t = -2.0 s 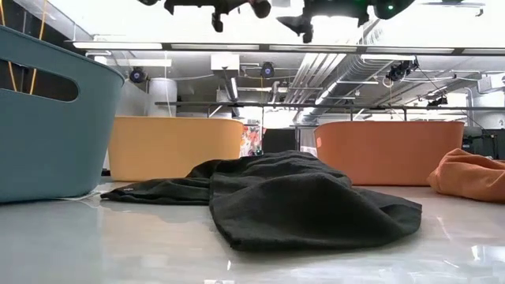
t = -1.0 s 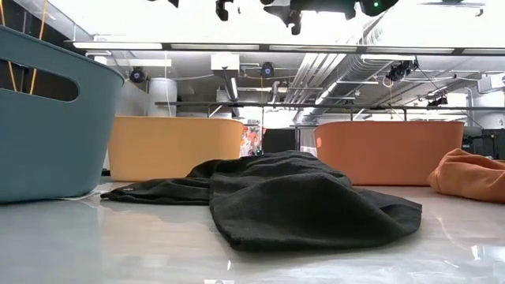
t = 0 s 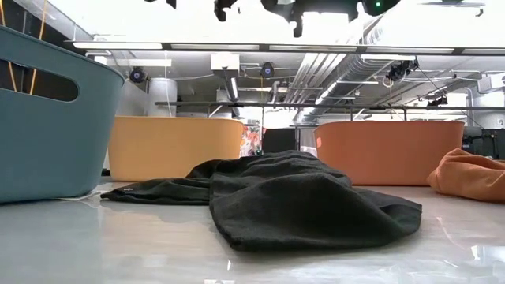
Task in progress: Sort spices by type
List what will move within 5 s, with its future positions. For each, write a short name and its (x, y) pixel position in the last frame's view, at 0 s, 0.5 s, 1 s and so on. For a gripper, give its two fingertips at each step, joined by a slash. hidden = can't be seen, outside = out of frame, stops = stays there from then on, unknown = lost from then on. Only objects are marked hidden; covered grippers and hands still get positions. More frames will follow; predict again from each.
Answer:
red spice jar with black cap: (270, 2) (272, 3) (287, 61) (262, 78) (247, 83) (244, 77) (233, 84) (229, 65) (239, 38) (245, 25) (247, 19)
robot's left gripper: outside (256, 0)/outside (259, 25)/(261, 21) (253, 56)/(255, 50) (248, 81)/(248, 79) (243, 88)/(243, 88) (241, 89)/(240, 90) (223, 88)/(225, 82) (249, 50)/(252, 42) (255, 34)/(259, 27) (258, 26)/(263, 19)
robot's right gripper: outside/(266, 6) (283, 10)/(285, 23) (301, 62)/(303, 72) (278, 89)/(281, 95) (264, 84)/(267, 89) (259, 75)/(261, 81) (259, 77)/(264, 82) (276, 55)/(281, 67) (258, 22)/(262, 39) (252, 6)/(255, 25) outside/(246, 17)

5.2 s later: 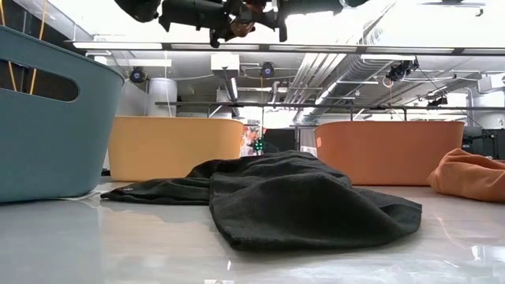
red spice jar with black cap: (247, 17) (261, 36) (258, 63) (258, 78) (253, 73) (252, 72) (251, 71) (250, 69) (249, 69) hidden hidden
robot's left gripper: (257, 28)/(263, 19) (238, 56)/(246, 48) (229, 50)/(235, 43) (234, 47)/(239, 38) (238, 45)/(243, 37) (249, 53)/(250, 46) (247, 54)/(248, 49) (249, 50)/(249, 46) (244, 54)/(245, 51) (200, 61)/(200, 58) (190, 72)/(190, 72)
robot's right gripper: (244, 1)/(247, 16) (254, 21)/(258, 32) (247, 61)/(250, 65) (245, 66)/(249, 70) (242, 60)/(245, 66) (241, 60)/(244, 65) (240, 56)/(242, 62) (239, 52)/(240, 59) (238, 53)/(241, 60) (208, 54)/(212, 62) (201, 96)/(209, 102)

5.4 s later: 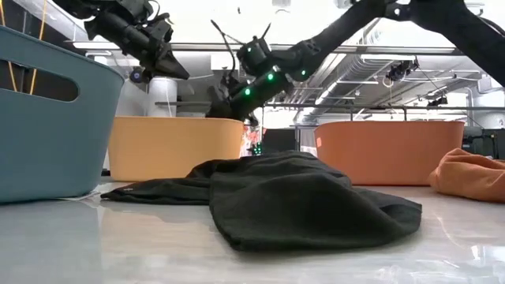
robot's left gripper: (189, 78)/(189, 78) (188, 79)/(188, 79) (188, 80)/(188, 80) (186, 82)/(186, 82) (190, 73)/(190, 73) (189, 69)/(189, 69) (201, 99)/(201, 99) (208, 119)/(208, 119) (198, 130)/(198, 130) (196, 139)/(196, 139) (196, 136)/(196, 136)
robot's right gripper: (203, 124)/(213, 128) (203, 128)/(213, 133) (202, 128)/(212, 133) (199, 126)/(214, 133) (204, 108)/(217, 116) (224, 75)/(237, 88) (252, 78)/(253, 79) (269, 75)/(269, 75) stops

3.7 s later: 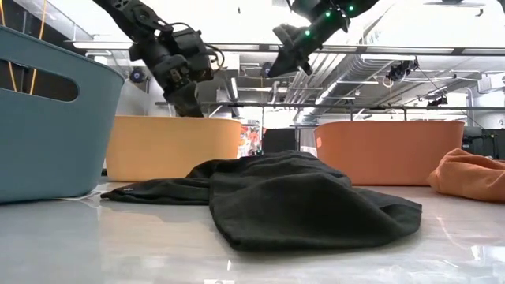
robot's left gripper: (204, 124)/(204, 124) (198, 134)/(198, 134) (198, 138)/(198, 138) (183, 108)/(183, 108) (105, 86)/(105, 86) (83, 102)/(88, 101) (79, 124)/(97, 127) (63, 141)/(91, 139) (57, 159)/(84, 160) (56, 163)/(78, 165) (113, 135)/(122, 134)
robot's right gripper: (269, 76)/(269, 76) (269, 76)/(269, 76) (269, 76)/(269, 76) (268, 74)/(268, 74) (266, 73)/(266, 73) (263, 68)/(263, 68) (258, 67)/(258, 67) (302, 55)/(302, 55) (320, 29)/(320, 29) (321, 31)/(321, 31) (317, 29)/(317, 29)

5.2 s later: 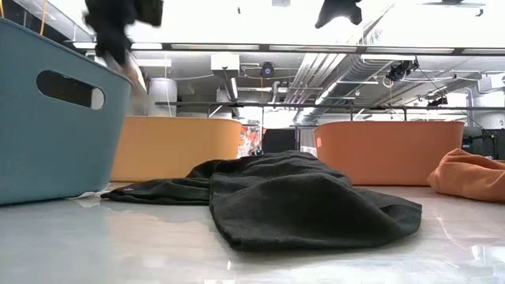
robot's left gripper: (126, 84)/(127, 76) outside outside outside outside (158, 20)/(163, 6) (196, 14)/outside (197, 20)/(207, 7) stops
robot's right gripper: (316, 28)/(316, 28) (315, 27)/(315, 27) (315, 27)/(315, 27) (312, 34)/(312, 34) (320, 31)/(320, 31) (393, 34)/(393, 34) outside outside stops

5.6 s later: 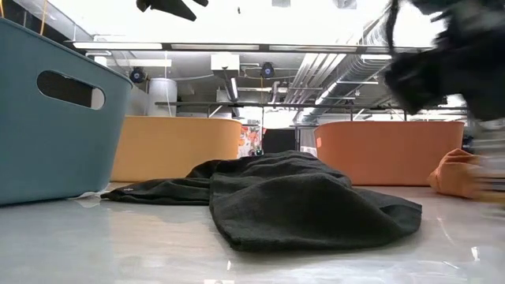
clear spice jar with silver lid: (491, 164) (376, 165) (291, 165) (248, 165) (205, 166) (205, 166) (205, 166) (205, 166) (206, 164) (202, 95) hidden
robot's left gripper: (197, 20)/(207, 7) (197, 20)/(208, 6) (199, 21)/(211, 7) (212, 33)/(223, 18) (200, 1)/outside (205, 60)/(212, 51) (207, 138)/(219, 130) (202, 160)/(212, 161) (201, 163)/(210, 166) (211, 107)/(215, 105) (48, 35)/(30, 26)
robot's right gripper: outside (328, 163)/(328, 163) (301, 160)/(301, 160) (224, 147)/(224, 147) (206, 98)/(206, 98) (321, 76)/(321, 76) (393, 87)/(393, 87) (380, 92)/(380, 92) stops

